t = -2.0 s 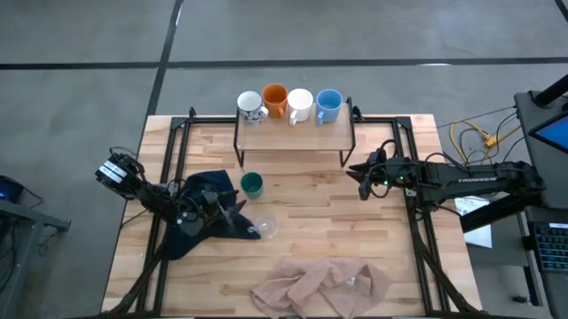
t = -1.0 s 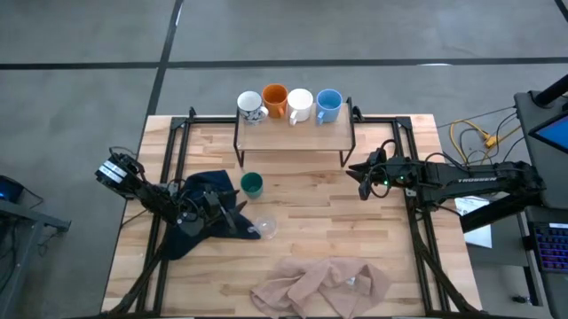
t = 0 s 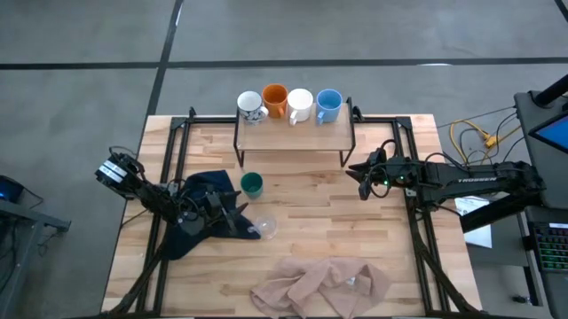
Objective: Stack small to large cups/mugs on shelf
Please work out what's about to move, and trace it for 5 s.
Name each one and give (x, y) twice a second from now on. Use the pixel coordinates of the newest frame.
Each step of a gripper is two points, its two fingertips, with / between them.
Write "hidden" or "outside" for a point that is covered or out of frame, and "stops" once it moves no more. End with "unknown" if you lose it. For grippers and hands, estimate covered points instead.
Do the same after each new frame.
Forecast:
robot's left gripper: (244, 194)/(249, 204) (243, 194)/(248, 201) (243, 194)/(248, 203) (240, 190)/(246, 199) (240, 188)/(246, 198) (241, 188)/(247, 197) (241, 186)/(249, 199) (243, 183)/(251, 195) (244, 183)/(252, 196) (247, 183)/(254, 195) (250, 182)/(258, 194)

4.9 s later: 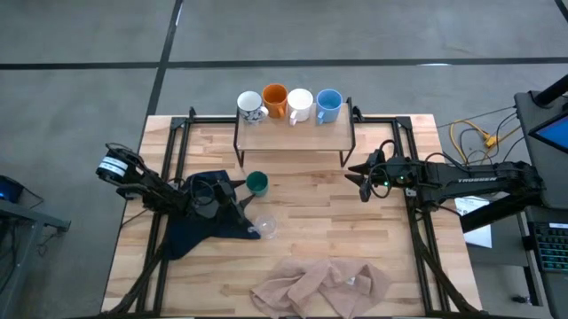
small green cup: (257, 183) (257, 183) (263, 184) (267, 184) (270, 181) (272, 181) (274, 179) stops
robot's left gripper: (250, 182)/(258, 195) (250, 181)/(258, 193) (255, 185)/(263, 197) (261, 185)/(269, 197) (262, 179)/(270, 192) (265, 179)/(273, 191) (267, 176)/(275, 189) (266, 175)/(275, 188) (268, 177)/(273, 185) (265, 180)/(270, 188) (240, 167)/(245, 173)

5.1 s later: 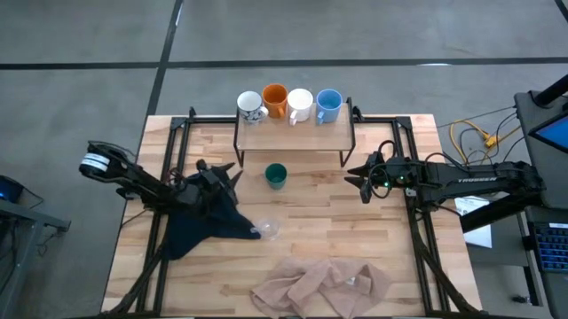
robot's left gripper: (237, 163)/(244, 170) (235, 162)/(242, 167) (240, 167)/(246, 173) (241, 167)/(247, 173) (247, 170)/(250, 176) (246, 169)/(249, 175) (244, 167)/(250, 178) (244, 165)/(251, 179) (244, 165)/(253, 177) (244, 166)/(253, 178) (249, 167)/(258, 179)

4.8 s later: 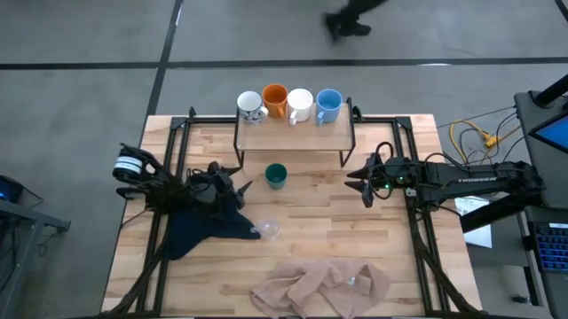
robot's left gripper: (246, 168)/(255, 180) (252, 167)/(262, 179) (257, 169)/(265, 183) (263, 170)/(269, 184) (269, 170)/(275, 184) (271, 168)/(277, 182) (274, 168)/(279, 182) (274, 169)/(279, 182) (275, 171)/(278, 180) (271, 172)/(275, 181) (257, 165)/(258, 172)

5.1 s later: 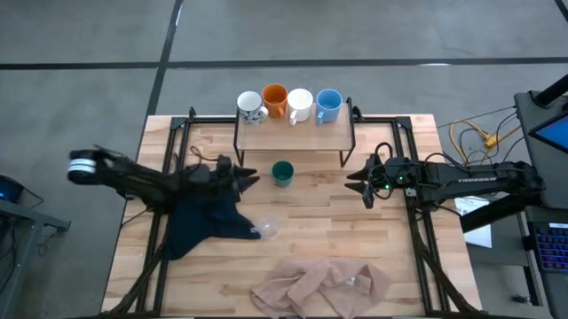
robot's left gripper: (258, 168)/(259, 174) (242, 155)/(246, 159) (251, 173)/(250, 185) (269, 176)/(264, 186) (279, 166)/(274, 175) (279, 168)/(272, 177) (282, 173)/(275, 181) (287, 173)/(280, 181) (285, 175)/(278, 182) (285, 175)/(279, 181) (283, 178)/(283, 178)

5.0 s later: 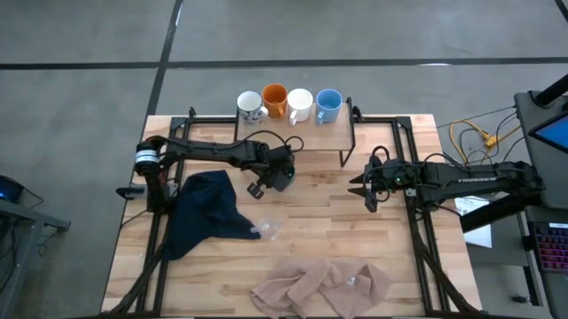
small green cup: (284, 174) (280, 170) (278, 158) (272, 146) (264, 144) (264, 136) (264, 132) stops
robot's left gripper: (283, 178)/(283, 178) (279, 175)/(279, 175) (273, 164)/(273, 164) (266, 153)/(266, 153) (256, 149)/(256, 149) (262, 144)/(262, 144) (261, 137)/(261, 137) stops

